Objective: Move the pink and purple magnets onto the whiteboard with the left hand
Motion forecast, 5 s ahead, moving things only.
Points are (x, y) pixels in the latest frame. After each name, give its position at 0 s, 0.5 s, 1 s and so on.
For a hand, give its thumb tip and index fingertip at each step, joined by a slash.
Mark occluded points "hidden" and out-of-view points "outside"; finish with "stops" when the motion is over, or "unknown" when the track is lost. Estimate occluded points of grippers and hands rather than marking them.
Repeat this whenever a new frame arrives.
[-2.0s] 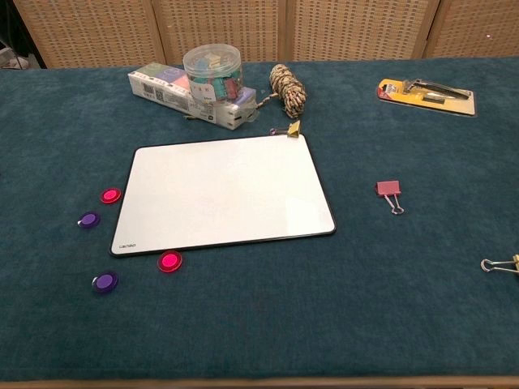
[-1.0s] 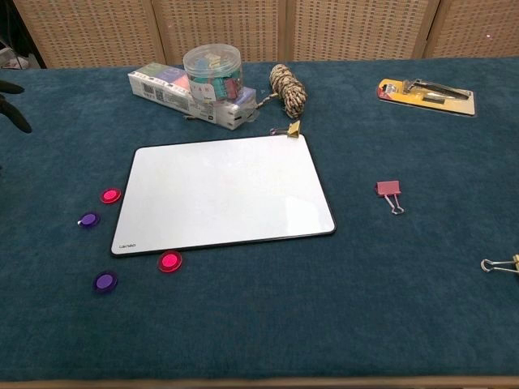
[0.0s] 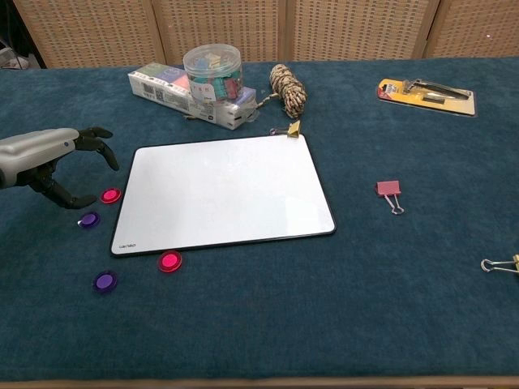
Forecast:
pink round magnet: (110, 195) (110, 195) (110, 195) (110, 195) (109, 197) (108, 181) (130, 154) (158, 154) (162, 160) stops
left robot hand: (96, 198)/(117, 169) (101, 203)/(119, 179) (102, 204)/(118, 182) (102, 208)/(118, 186) (105, 205)/(115, 188) (104, 190)/(114, 173) (125, 163)/(135, 146) (152, 161)/(161, 142) (138, 167)/(155, 138) (82, 207)/(112, 178) (66, 227)/(96, 197)

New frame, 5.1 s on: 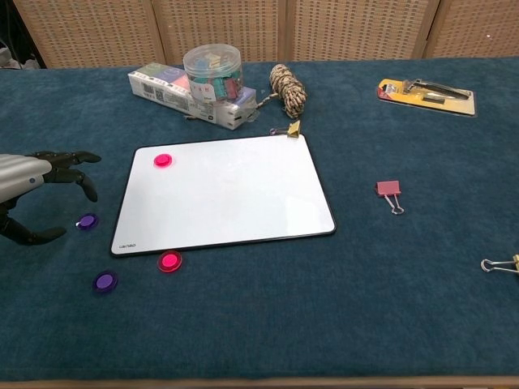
purple round magnet: (87, 221) (87, 221) (85, 223) (85, 216) (104, 196) (137, 181) (145, 188) (148, 193) stops
left robot hand: (65, 230)/(95, 200) (74, 233)/(101, 207) (81, 234)/(99, 217) (82, 226)/(99, 211) (102, 206)/(118, 192) (135, 191)/(150, 178) (138, 197)/(156, 180) (121, 207)/(151, 177) (77, 268)/(122, 238) (77, 292)/(122, 263) (83, 293)/(123, 265)

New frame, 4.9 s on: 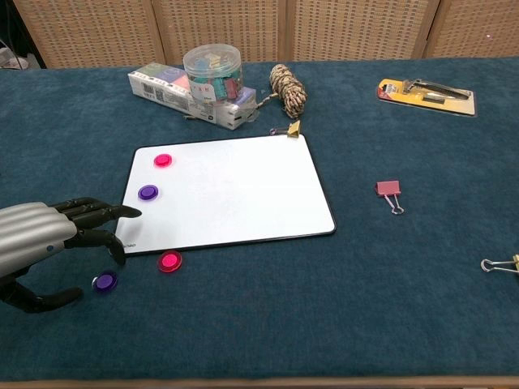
purple round magnet: (105, 282) (105, 282) (105, 282) (107, 280) (107, 278) (105, 263) (138, 193) (165, 180) (177, 187) (179, 193) (178, 195)
left robot hand: (81, 292)/(122, 263) (89, 298)/(127, 271) (95, 294)/(126, 274) (96, 289)/(124, 273) (96, 287)/(122, 272) (94, 273)/(120, 259) (129, 202)/(151, 188) (158, 188)/(176, 175) (170, 195)/(187, 182) (174, 202)/(188, 189) (167, 200)/(191, 176)

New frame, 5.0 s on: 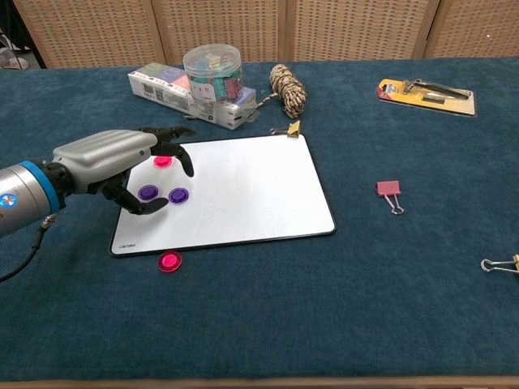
pink round magnet: (170, 261) (170, 261) (170, 261) (170, 261) (170, 261) (170, 261) (169, 246) (176, 185) (171, 155) (183, 159) (192, 161)
left robot hand: (167, 200)/(191, 176) (152, 254)/(185, 231) (154, 267)/(188, 245) (157, 271)/(190, 253) (161, 273)/(189, 257) (162, 270)/(186, 258) (161, 256)/(184, 243) (169, 195)/(189, 181) (167, 164)/(183, 152) (180, 167)/(193, 155) (188, 170)/(201, 157)

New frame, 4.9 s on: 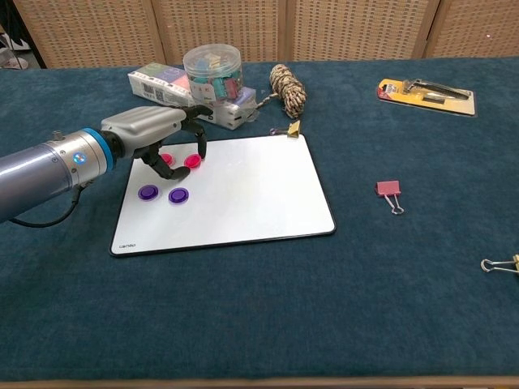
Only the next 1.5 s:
left robot hand: (189, 169)/(202, 157) (187, 170)/(198, 158) (183, 169)/(202, 150) (171, 143)/(200, 100)

